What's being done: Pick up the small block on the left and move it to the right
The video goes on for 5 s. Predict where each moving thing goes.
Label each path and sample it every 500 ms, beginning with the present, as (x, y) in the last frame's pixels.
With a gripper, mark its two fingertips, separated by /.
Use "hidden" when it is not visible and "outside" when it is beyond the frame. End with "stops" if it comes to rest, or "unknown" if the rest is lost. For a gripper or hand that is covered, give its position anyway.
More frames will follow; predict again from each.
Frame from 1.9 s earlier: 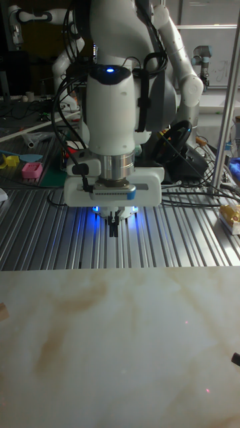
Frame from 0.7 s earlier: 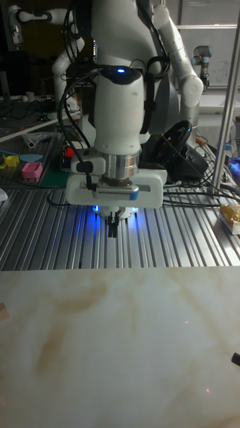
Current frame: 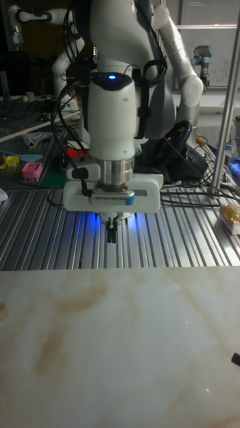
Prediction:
robot gripper: (109, 242)/(114, 243) (102, 249)/(107, 249) (96, 255)/(100, 255) (87, 260)/(92, 260) (80, 263)/(84, 263) (71, 266)/(76, 266) (63, 268)/(68, 268) (56, 271)/(61, 271) (46, 276)/(51, 276) (36, 282)/(41, 282) (37, 282)/(43, 282)

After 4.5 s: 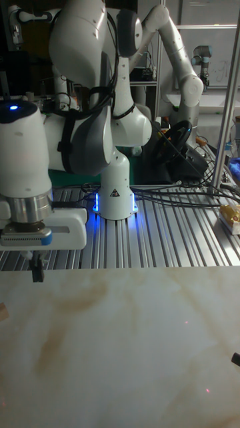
robot gripper: (36, 282)/(41, 282) (37, 282)/(43, 282) (39, 281)/(44, 282) (40, 281)/(45, 281) (40, 281)/(45, 281) (40, 281)/(45, 282) (40, 281)/(45, 282) (32, 281)/(37, 283) (17, 283)/(22, 284) (8, 282)/(11, 283) (0, 281)/(0, 282)

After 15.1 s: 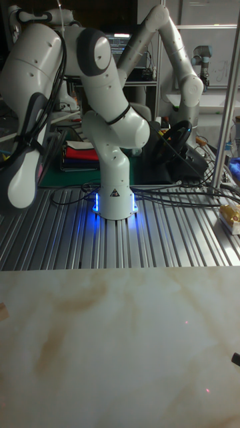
robot gripper: outside outside (0, 294)/(0, 303) (0, 295)/(1, 304) (0, 296)/(1, 306) (0, 298)/(2, 307) (0, 302)/(4, 312) (0, 306)/(5, 316) (0, 307)/(5, 317) (0, 308)/(6, 319) (0, 309)/(8, 320)

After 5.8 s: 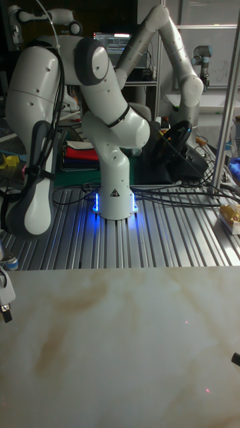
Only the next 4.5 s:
small wooden block: (2, 312) (2, 312) (2, 312) (2, 312) (2, 312) (1, 310) (1, 300) (0, 289) (0, 280) (1, 273)
robot gripper: (0, 311)/(9, 321) (0, 311)/(7, 319) (0, 312)/(6, 318) (0, 312)/(4, 316) (0, 312)/(4, 316) (0, 310)/(4, 314) (0, 300)/(3, 303) (0, 288)/(2, 291) (0, 278)/(2, 281) (0, 271)/(3, 274)

